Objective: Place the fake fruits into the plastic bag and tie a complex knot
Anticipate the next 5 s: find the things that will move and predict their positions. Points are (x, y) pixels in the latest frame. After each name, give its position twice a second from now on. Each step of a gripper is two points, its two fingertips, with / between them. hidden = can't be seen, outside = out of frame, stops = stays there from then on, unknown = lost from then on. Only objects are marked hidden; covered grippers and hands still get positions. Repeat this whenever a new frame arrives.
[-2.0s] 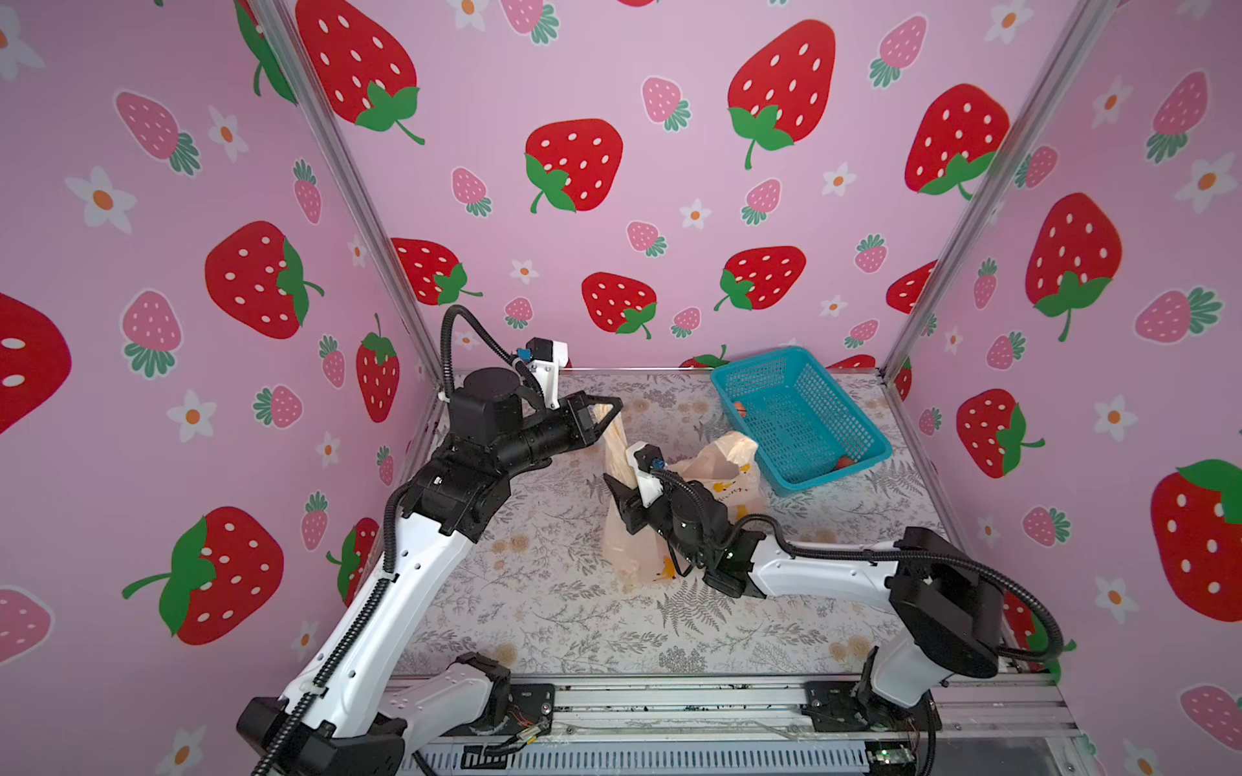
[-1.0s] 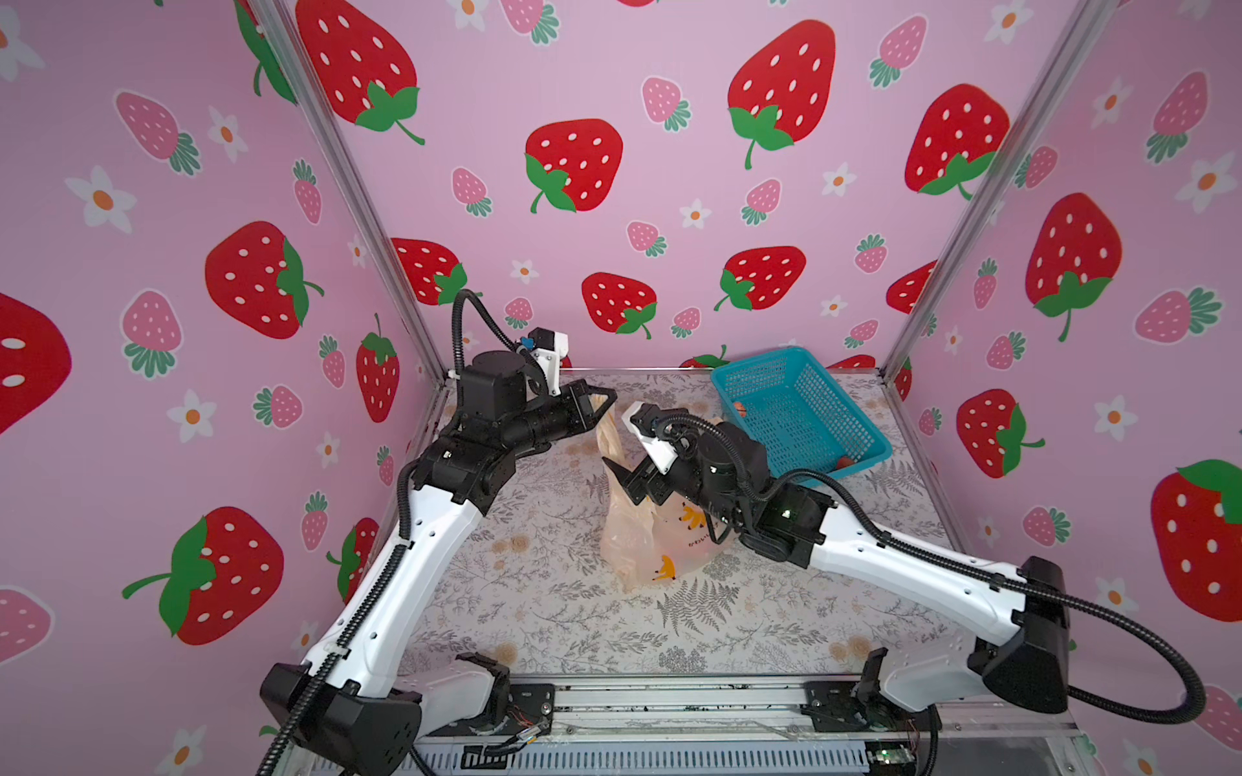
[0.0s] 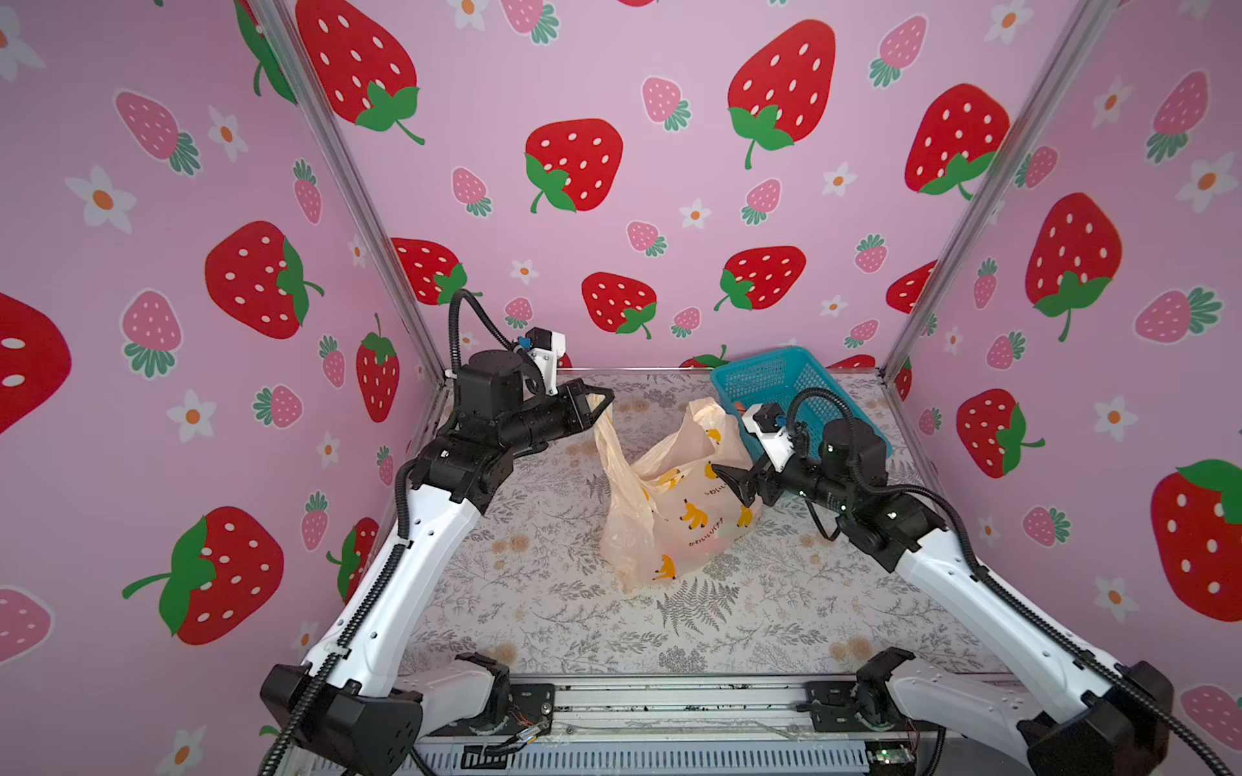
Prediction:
robot's left gripper: (611, 393)/(611, 393) (596, 392)/(610, 389) (597, 386)/(626, 396) (695, 383)/(726, 412) (708, 382)/(723, 398) (720, 398)/(721, 398) (723, 405)/(723, 405) (722, 411)/(722, 411) (703, 406)/(703, 406) stops
robot's right gripper: (713, 464)/(744, 431) (716, 435)/(724, 427) (716, 432)/(720, 428) (714, 432)/(718, 429) (717, 431)/(720, 428) (717, 440)/(739, 417) (700, 429)/(730, 399) (696, 420)/(737, 408) (705, 443)/(738, 437) (691, 434)/(723, 403) (687, 456)/(689, 451)

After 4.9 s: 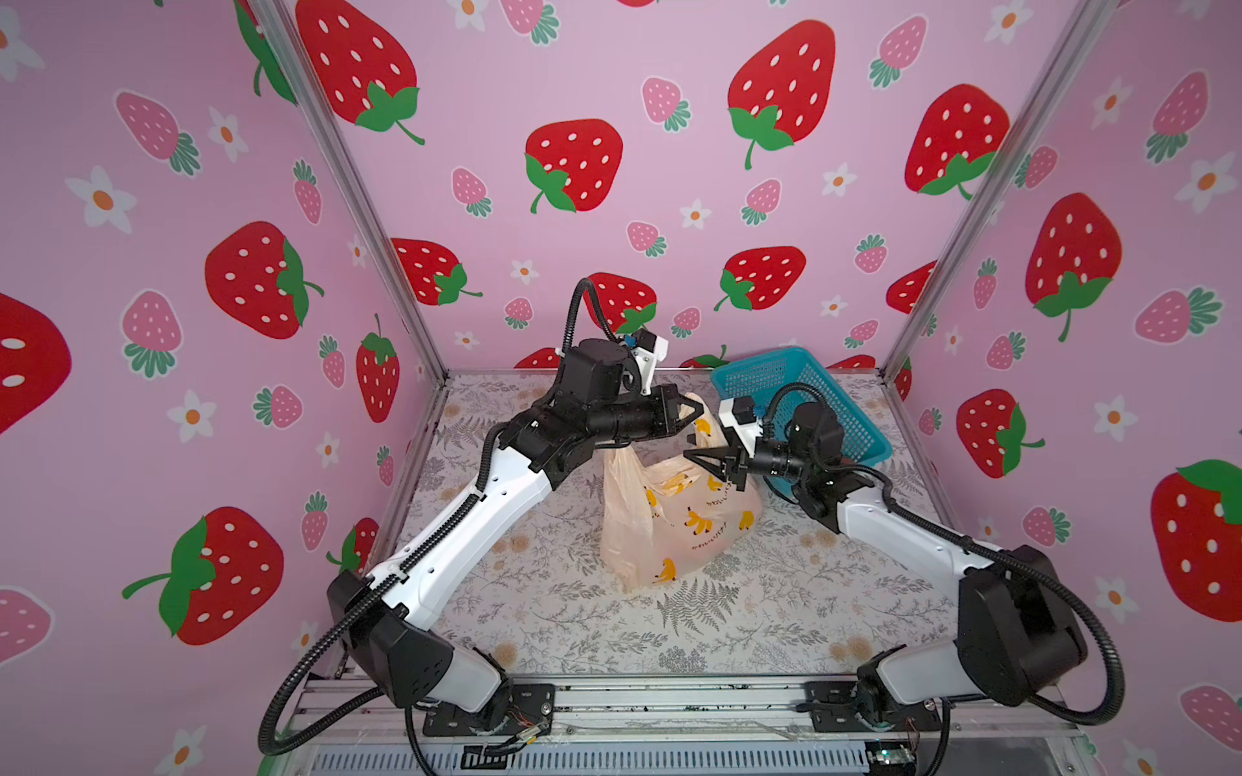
robot's left gripper: (701, 407)/(701, 407) (701, 408)/(701, 408) (703, 406)/(703, 406) (695, 412)/(695, 412) (700, 403)/(700, 403) (701, 404)/(701, 404) (706, 406)/(706, 406) (701, 403)/(709, 403) (668, 402)/(690, 420) (596, 441)/(626, 462) (622, 440)/(639, 461)
robot's right gripper: (685, 452)/(688, 440) (692, 453)/(702, 437) (685, 432)/(711, 420) (707, 453)/(719, 450) (693, 449)/(725, 426) (705, 453)/(714, 418) (701, 444)/(700, 426) (698, 438)/(698, 438) (704, 426)/(704, 426) stops

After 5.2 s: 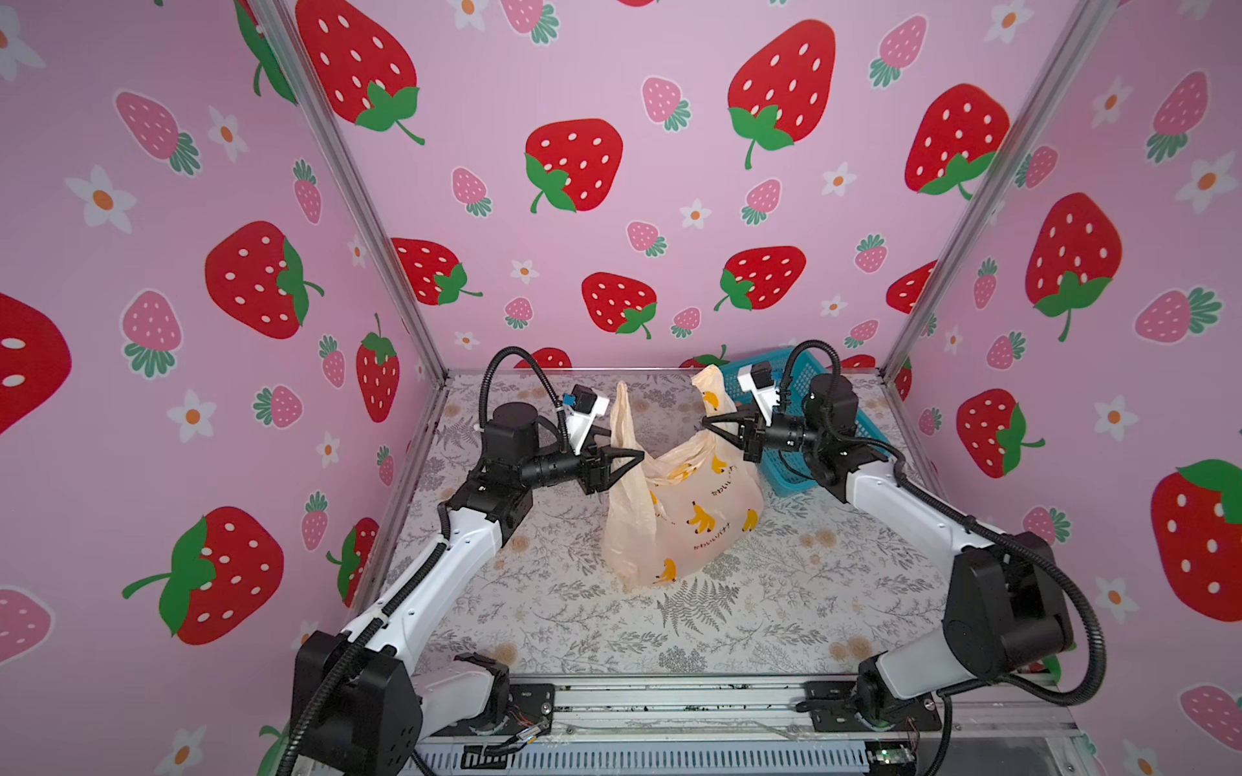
robot's left gripper: (628, 437)/(641, 454) (638, 447)/(638, 447) (676, 466)/(676, 466) (674, 466)/(674, 466) (677, 461)/(677, 461) (682, 462)/(682, 462) (683, 460)/(683, 460) (684, 459)/(684, 460) (667, 439)/(681, 461) (696, 401)/(714, 412) (697, 421)/(697, 421)
robot's right gripper: (704, 421)/(704, 421) (704, 421)/(704, 421) (703, 437)/(703, 437) (703, 445)/(703, 442) (703, 455)/(703, 443) (698, 453)/(698, 436) (694, 453)/(694, 435) (693, 444)/(693, 442) stops

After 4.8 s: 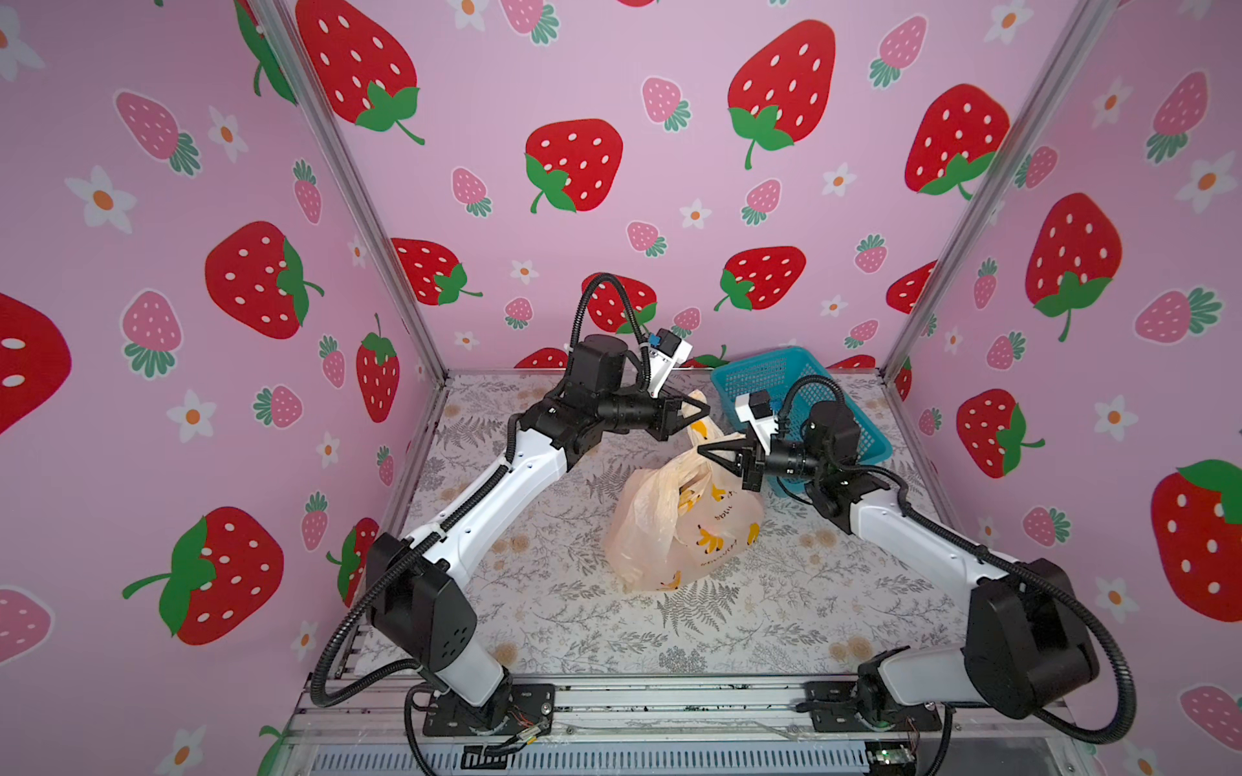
robot's left gripper: (707, 408)/(707, 408) (699, 446)/(699, 446) (701, 455)/(701, 455) (700, 455)/(700, 455) (701, 457)/(701, 457) (701, 460)/(701, 460) (700, 460)/(700, 460) (692, 463)/(705, 473) (656, 445)/(683, 467) (681, 454)/(704, 478) (688, 455)/(698, 466)

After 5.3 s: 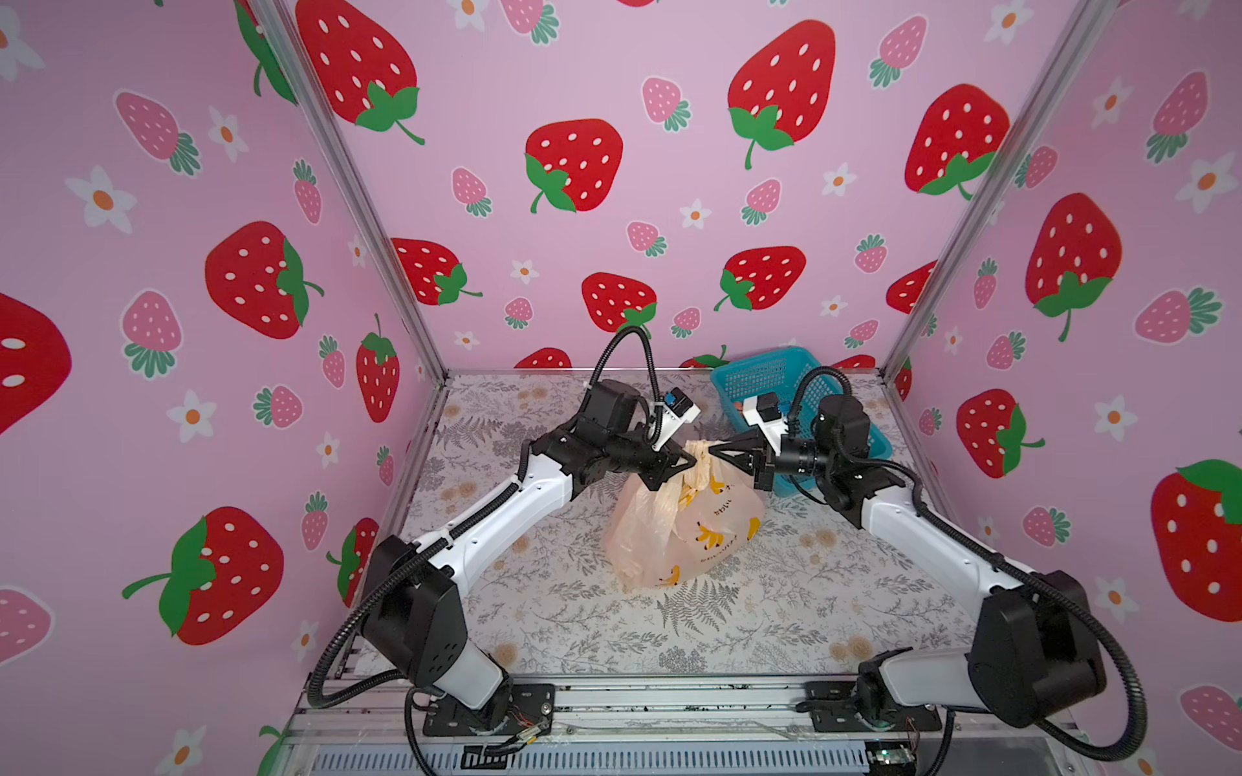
robot's right gripper: (709, 449)/(709, 449) (709, 455)/(713, 440) (701, 472)/(706, 451) (698, 471)/(702, 451) (706, 478)/(709, 446) (696, 470)/(696, 456) (696, 461)/(696, 461) stops

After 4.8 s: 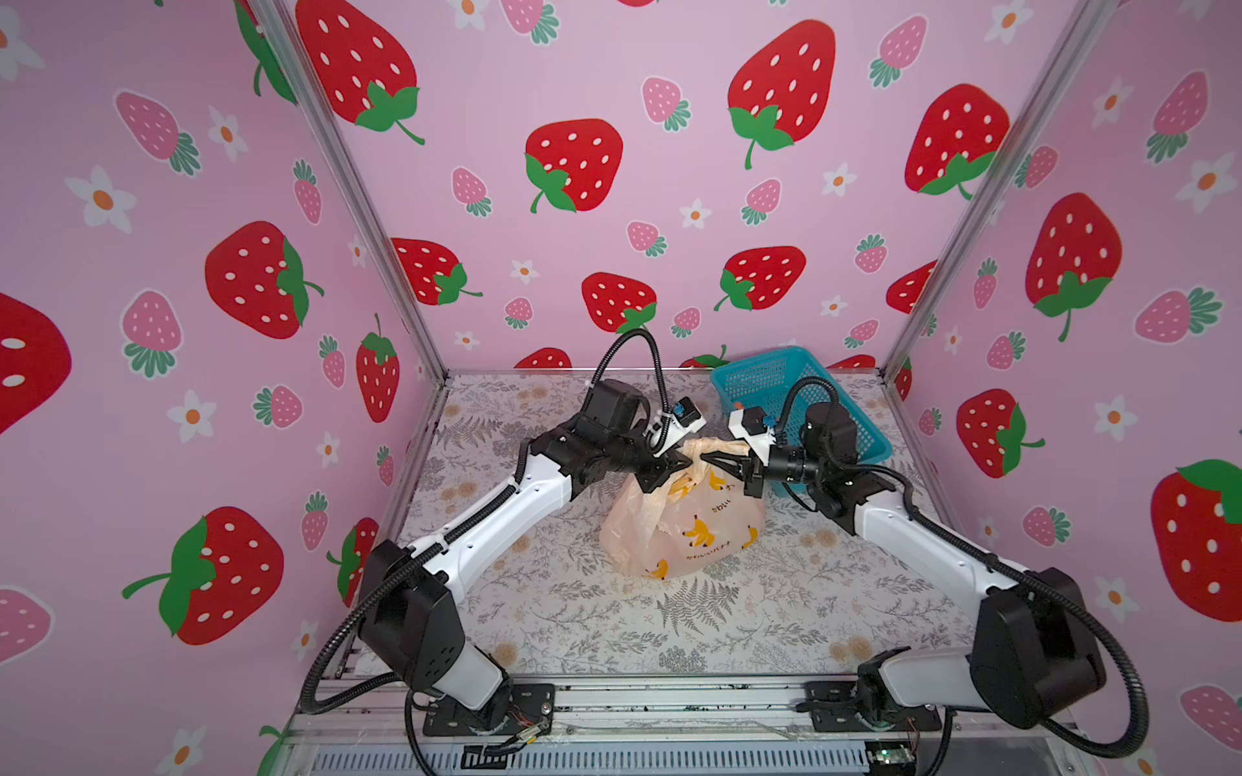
robot's left gripper: (687, 455)/(690, 461) (687, 457)/(687, 457) (688, 459)/(688, 459) (686, 455)/(687, 457) (661, 460)/(667, 469) (675, 466)/(675, 466) stops
robot's right gripper: (700, 456)/(700, 456) (701, 456)/(701, 454) (696, 468)/(699, 454) (695, 461)/(695, 461) (692, 455)/(692, 455) (691, 456)/(691, 456) (689, 466)/(692, 456) (691, 462)/(696, 434) (705, 469)/(712, 432) (708, 458)/(714, 419) (698, 453)/(702, 418)

